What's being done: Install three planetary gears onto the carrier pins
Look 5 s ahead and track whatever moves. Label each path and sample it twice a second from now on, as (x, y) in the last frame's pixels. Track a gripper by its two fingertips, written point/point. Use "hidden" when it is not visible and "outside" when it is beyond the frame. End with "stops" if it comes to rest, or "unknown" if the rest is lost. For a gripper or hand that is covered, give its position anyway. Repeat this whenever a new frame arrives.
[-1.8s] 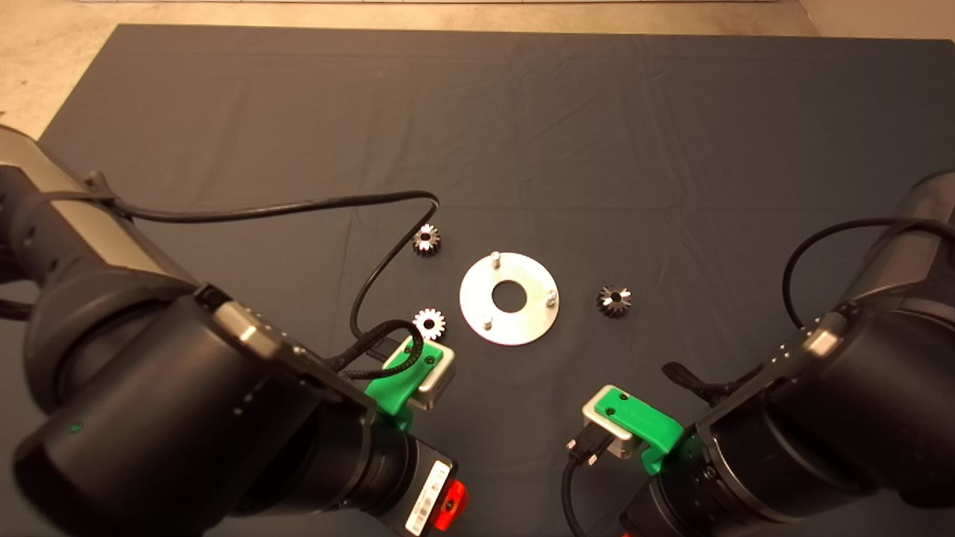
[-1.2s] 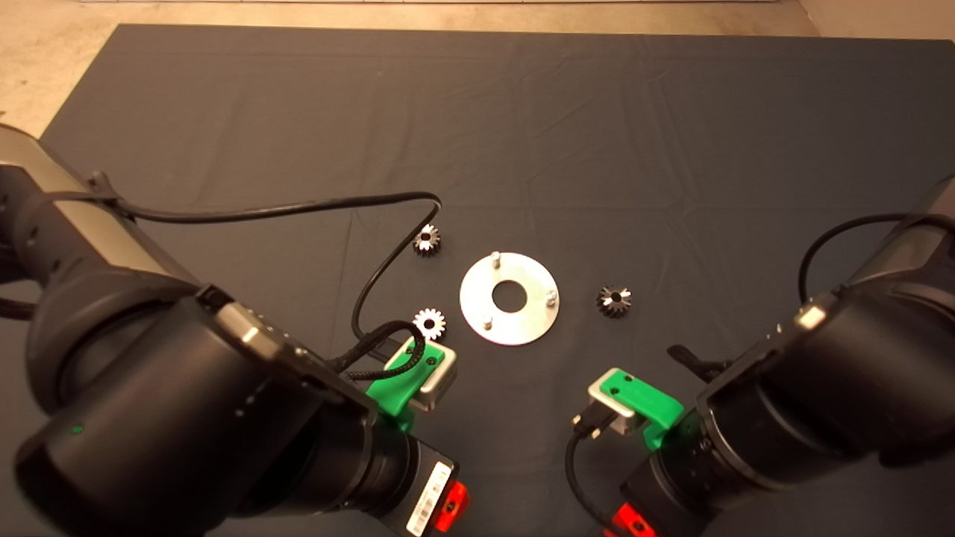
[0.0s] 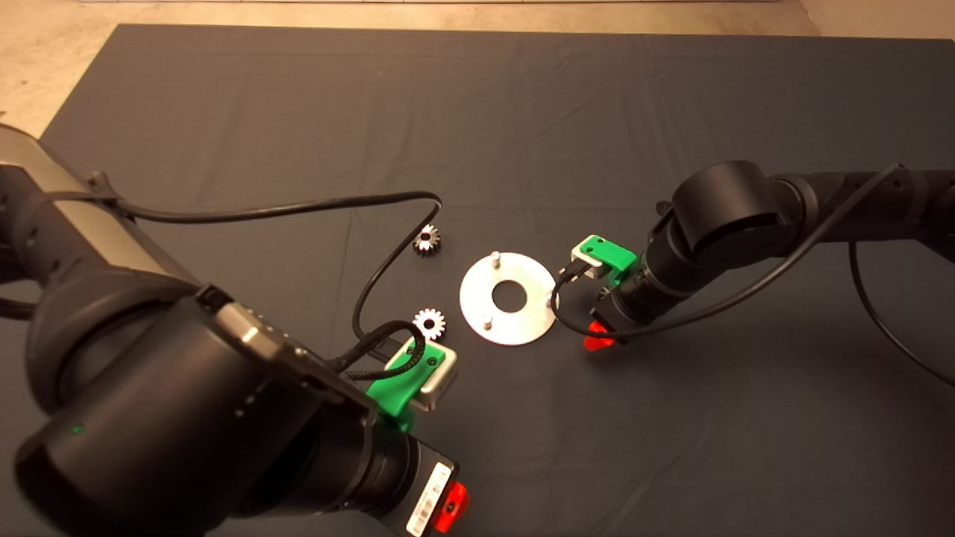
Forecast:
robot's right gripper: (592, 342)/(631, 307) (596, 327)/(635, 292) (597, 319)/(634, 286) (601, 315)/(634, 285) (613, 311)/(642, 286) (615, 312)/(641, 289) (613, 320)/(639, 297) (604, 323)/(630, 300) (603, 312)/(626, 291) stops

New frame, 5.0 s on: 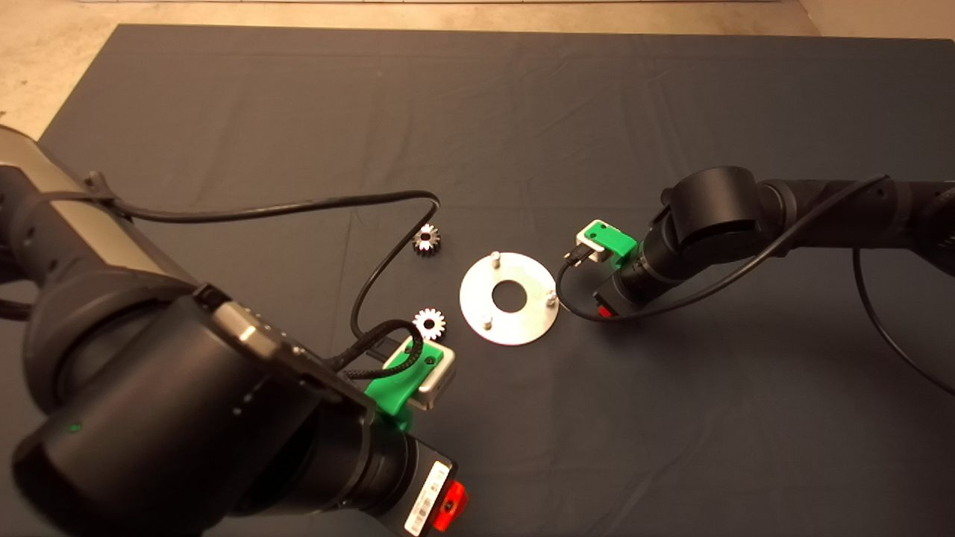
small steel gear: (613, 301) (610, 293) (607, 285) (602, 285) (591, 300) (573, 304) (565, 301) (558, 297) (558, 292) (559, 297) (559, 299)
robot's right gripper: (606, 307)/(623, 292) (607, 305)/(625, 290) (599, 279)/(618, 263) (596, 298)/(615, 281) (587, 312)/(606, 293) (566, 315)/(585, 296) (557, 315)/(577, 297) (553, 300)/(572, 283) stops

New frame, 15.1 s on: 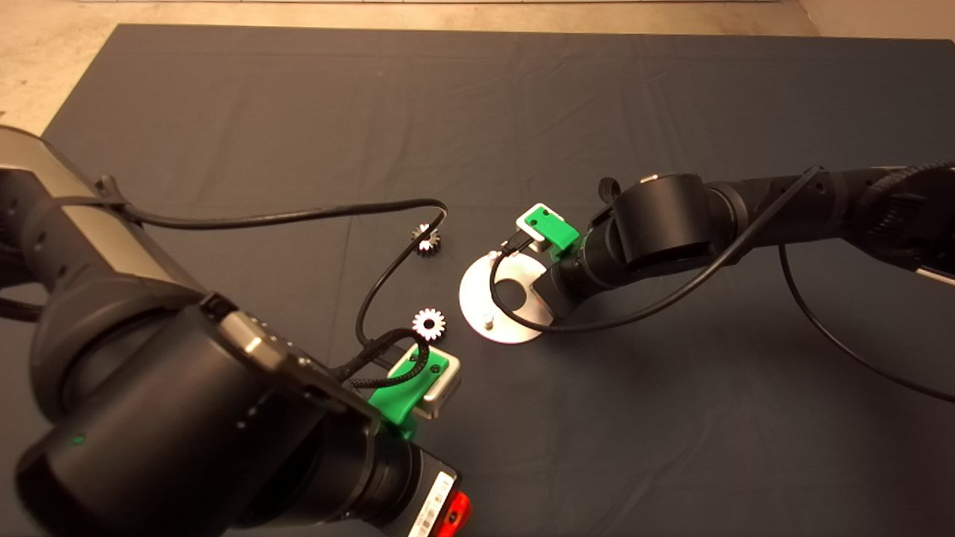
robot's left gripper: (379, 461)/(458, 508) (379, 461)/(458, 509) (379, 461)/(458, 508) (379, 461)/(458, 509) (378, 461)/(457, 508) (378, 461)/(457, 508) (380, 458)/(457, 507) (396, 399)/(464, 446) (393, 383)/(456, 432) (390, 333)/(444, 379) (391, 299)/(440, 341)
robot's right gripper: (542, 293)/(560, 277) (541, 299)/(560, 284) (541, 301)/(560, 285) (538, 306)/(564, 285) (540, 312)/(570, 287) (557, 355)/(586, 326) (616, 419)/(644, 378) (653, 419)/(682, 379) (663, 419)/(693, 379) stops

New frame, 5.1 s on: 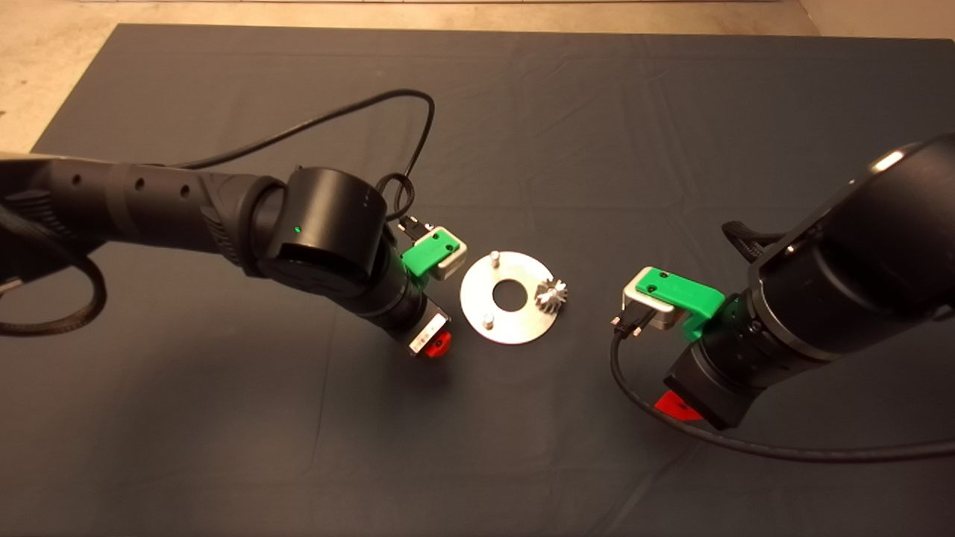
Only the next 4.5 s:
robot's left gripper: (392, 301)/(441, 342) (395, 313)/(442, 353) (392, 314)/(436, 354) (388, 308)/(431, 347) (392, 304)/(435, 343) (410, 308)/(451, 346) (414, 312)/(449, 344) (416, 315)/(445, 342) stops

